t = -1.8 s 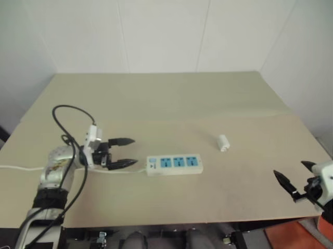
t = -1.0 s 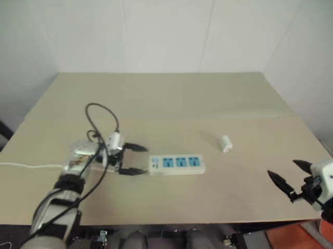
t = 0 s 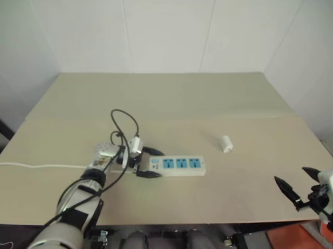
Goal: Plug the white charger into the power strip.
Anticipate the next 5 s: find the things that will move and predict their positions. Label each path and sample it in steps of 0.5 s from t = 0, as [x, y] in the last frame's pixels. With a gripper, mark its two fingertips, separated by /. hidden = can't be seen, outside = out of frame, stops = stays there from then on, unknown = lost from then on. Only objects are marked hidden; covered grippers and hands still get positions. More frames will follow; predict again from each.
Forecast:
white charger: [226, 144] [227, 144] [226, 144] [228, 143] [228, 143] [226, 142] [225, 142] [224, 142] [224, 142] [220, 141] [198, 140]
left gripper: [164, 155]/[162, 175] [163, 157]/[162, 176] [162, 158]/[162, 177] [163, 157]/[163, 176] [163, 156]/[164, 175] [162, 156]/[163, 176] [161, 156]/[162, 176] [160, 157]/[161, 176] [160, 157]/[161, 176] [160, 157]/[161, 177] [158, 158]/[159, 178]
right gripper: [274, 176]/[302, 167] [275, 175]/[303, 166] [252, 147]/[275, 138] [227, 128]/[237, 121] [219, 131]/[224, 126] [216, 134]/[222, 128] [214, 136]/[220, 130] [213, 139]/[220, 133] [215, 140]/[220, 135] [213, 139]/[217, 135] [195, 138]/[199, 133]

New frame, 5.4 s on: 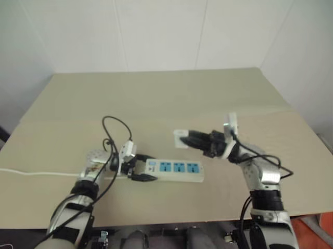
white charger: [181, 139] [169, 147] [163, 150] [160, 155] [162, 157] [164, 157] [166, 159] [166, 160] [165, 160] stops
right gripper: [180, 138]/[184, 131] [167, 148]/[172, 140] [161, 150]/[165, 143] [158, 155]/[162, 148] [160, 157]/[163, 149] [162, 158]/[165, 150] [164, 160]/[168, 152] [165, 161]/[168, 153] [163, 162]/[167, 153] [162, 162]/[165, 153] [162, 164]/[165, 153]

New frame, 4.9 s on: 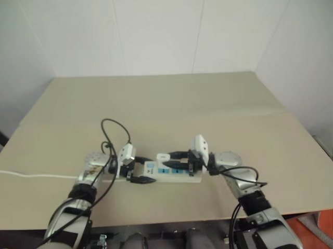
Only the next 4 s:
left gripper: [154, 161]/[157, 181] [155, 161]/[158, 181] [145, 158]/[143, 181] [132, 154]/[128, 179] [129, 152]/[125, 177] [131, 153]/[127, 177] [137, 154]/[132, 177] [143, 154]/[139, 178] [144, 155]/[138, 177]
right gripper: [162, 163]/[165, 154] [161, 168]/[165, 150] [186, 168]/[190, 147] [216, 170]/[220, 147] [234, 176]/[238, 151] [230, 177]/[236, 152] [225, 177]/[232, 153] [225, 181]/[231, 157] [231, 181]/[239, 157]

